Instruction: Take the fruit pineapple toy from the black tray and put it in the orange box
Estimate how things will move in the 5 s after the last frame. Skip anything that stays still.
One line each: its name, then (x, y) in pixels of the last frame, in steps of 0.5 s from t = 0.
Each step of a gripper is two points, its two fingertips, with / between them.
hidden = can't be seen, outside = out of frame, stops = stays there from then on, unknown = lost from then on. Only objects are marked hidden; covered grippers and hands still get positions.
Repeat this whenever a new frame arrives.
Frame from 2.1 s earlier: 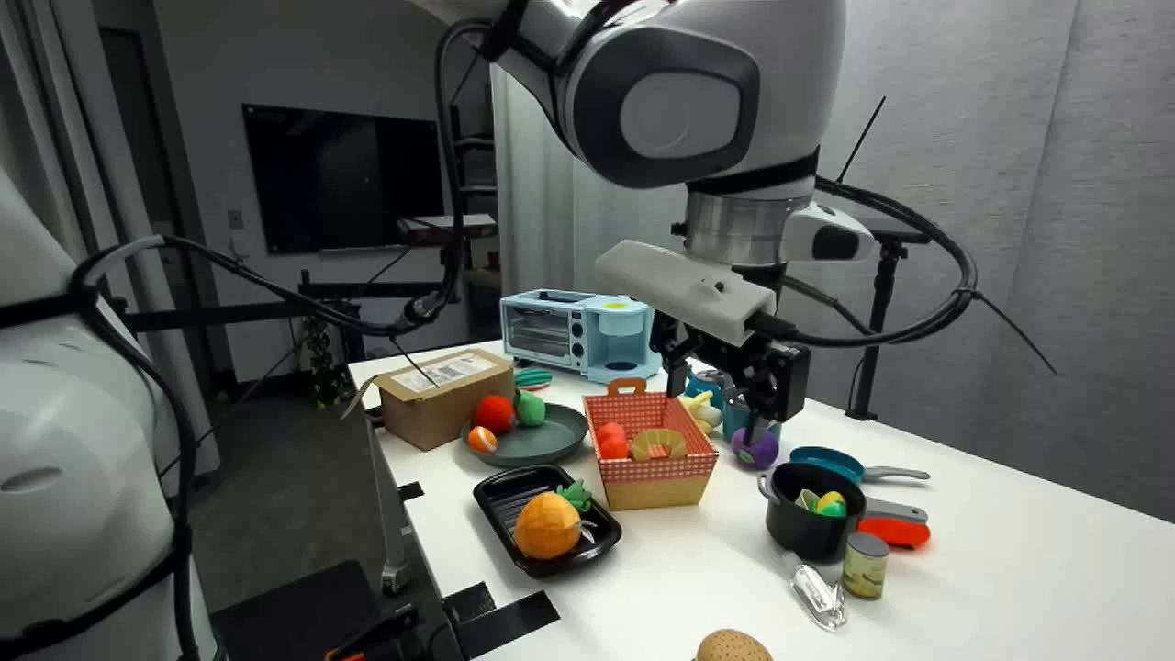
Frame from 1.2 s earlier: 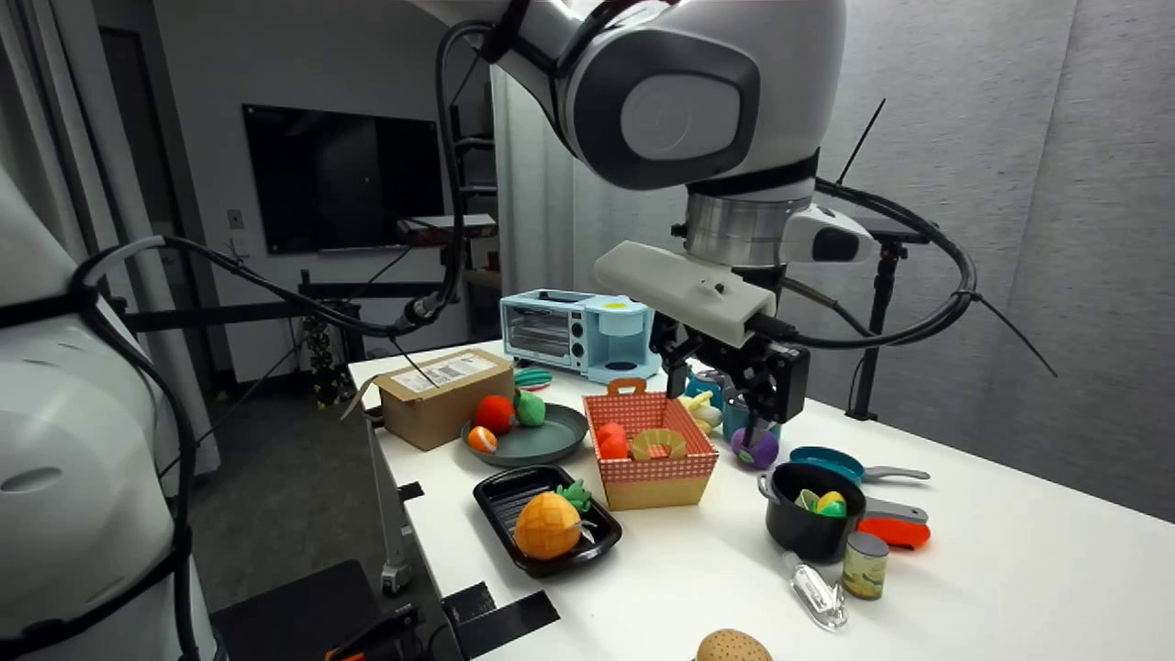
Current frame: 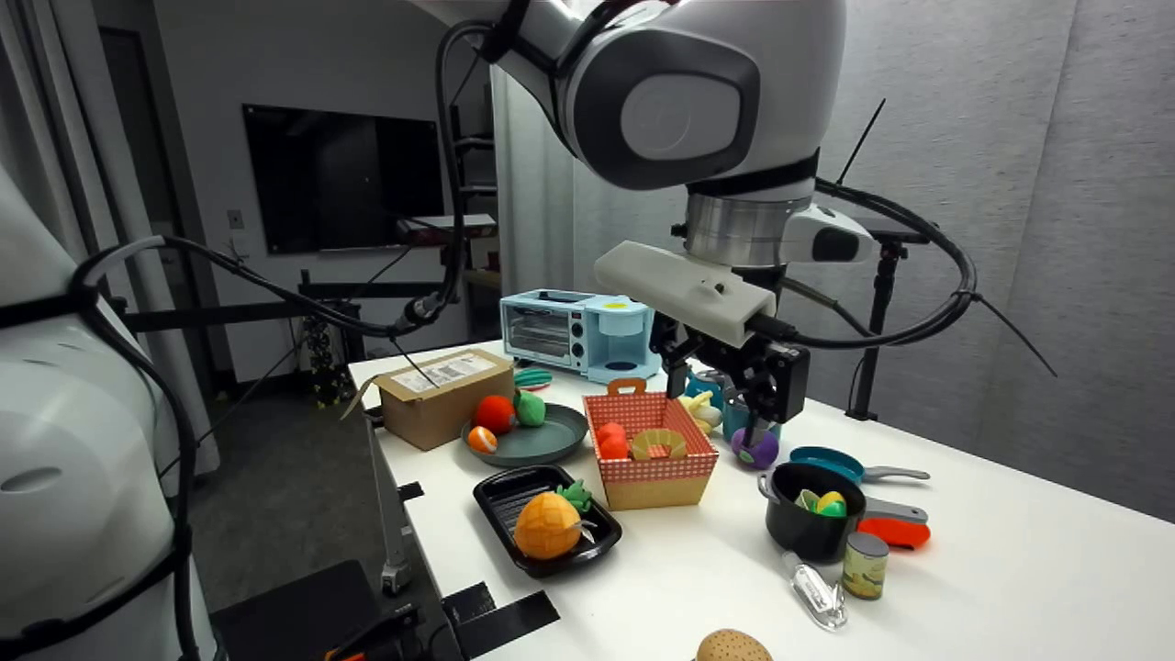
black two-finger gripper: (670, 402)/(751, 446) (670, 402)/(751, 446) (667, 407)/(747, 452) (643, 440)/(716, 490) (596, 498)/(665, 552) (567, 530)/(640, 580) (542, 553)/(616, 594) (536, 553)/(613, 579) (523, 551)/(600, 563) (523, 543)/(601, 552) (523, 536)/(602, 542)

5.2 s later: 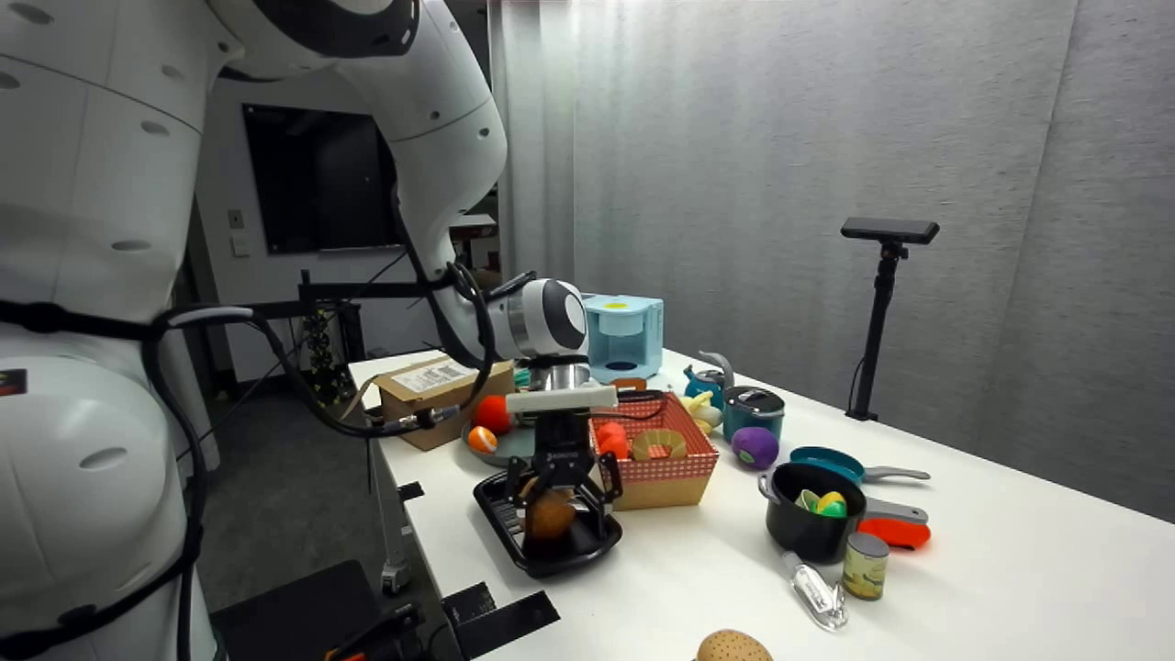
plush pineapple toy: (551, 512) (552, 505) (552, 498) (547, 487) (544, 477) (544, 474) (545, 472) (546, 471) (545, 471) (535, 470) (526, 470)
black two-finger gripper: (523, 533)/(602, 538) (529, 527)/(606, 526) (534, 519)/(608, 513) (531, 497)/(600, 487) (529, 477)/(593, 464) (530, 474)/(594, 463) (532, 470)/(594, 462) (534, 469)/(596, 463) (534, 469)/(595, 465) (516, 468)/(580, 463) (500, 471)/(556, 466)

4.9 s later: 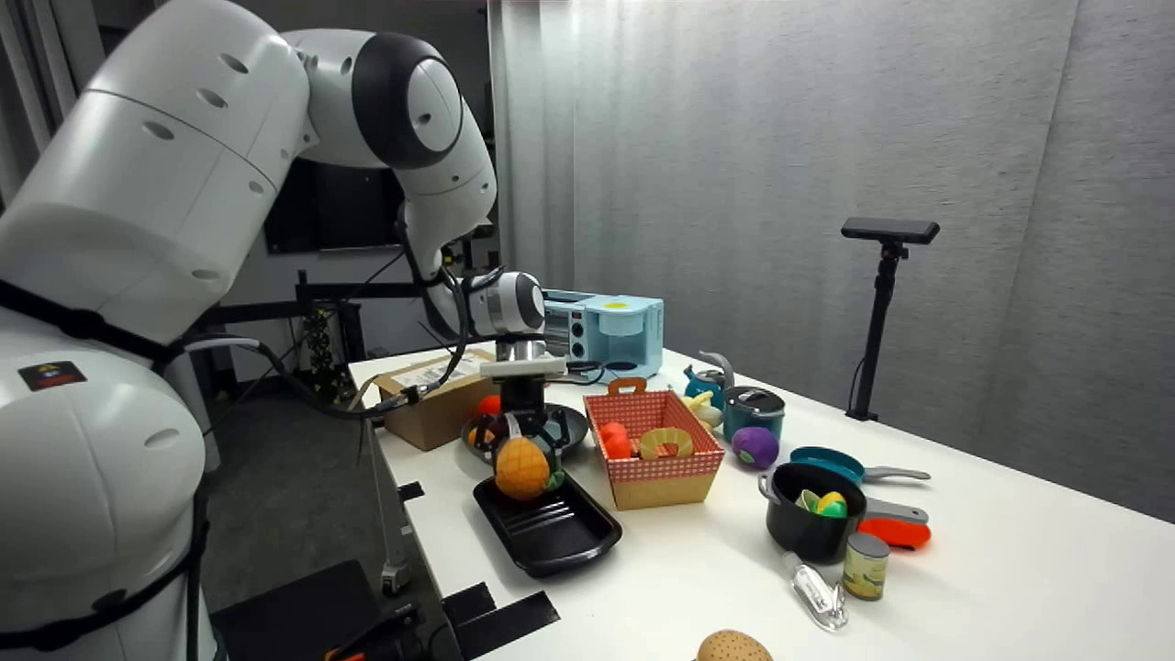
plush pineapple toy: (525, 470) (530, 468) (540, 467) (561, 462) (583, 455) (604, 448) (625, 442) (647, 411) (671, 384) (717, 403) (753, 430)
orange checkered box: (654, 448) (654, 448) (654, 448) (664, 448) (671, 448) (677, 447) (682, 446) (680, 446) (678, 446) (683, 449) (705, 459)
red toy fruit: (615, 442) (615, 442) (615, 442) (624, 442) (636, 444) (647, 447) (659, 450) (667, 453) (668, 454) (668, 454) hidden
black two-finger gripper: (497, 472)/(558, 466) (508, 470)/(551, 466) (521, 467)/(559, 462) (543, 463)/(581, 455) (564, 457)/(603, 448) (585, 449)/(624, 440) (607, 442)/(645, 433) (628, 412)/(665, 401) (652, 388)/(687, 373) (692, 411)/(735, 394) (720, 440)/(773, 418)

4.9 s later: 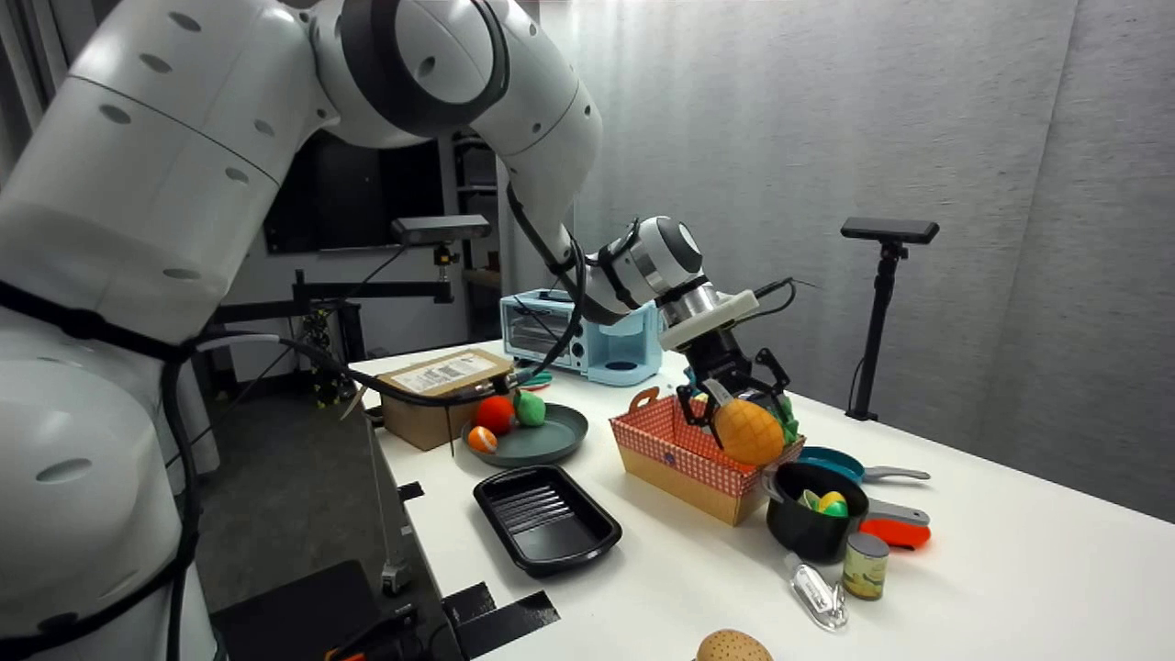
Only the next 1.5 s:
plush pineapple toy: (755, 430) (742, 435) (730, 441) (722, 444)
black two-finger gripper: (723, 442)/(777, 420) (698, 426)/(752, 403) (672, 409)/(728, 386) (655, 398)/(712, 375)

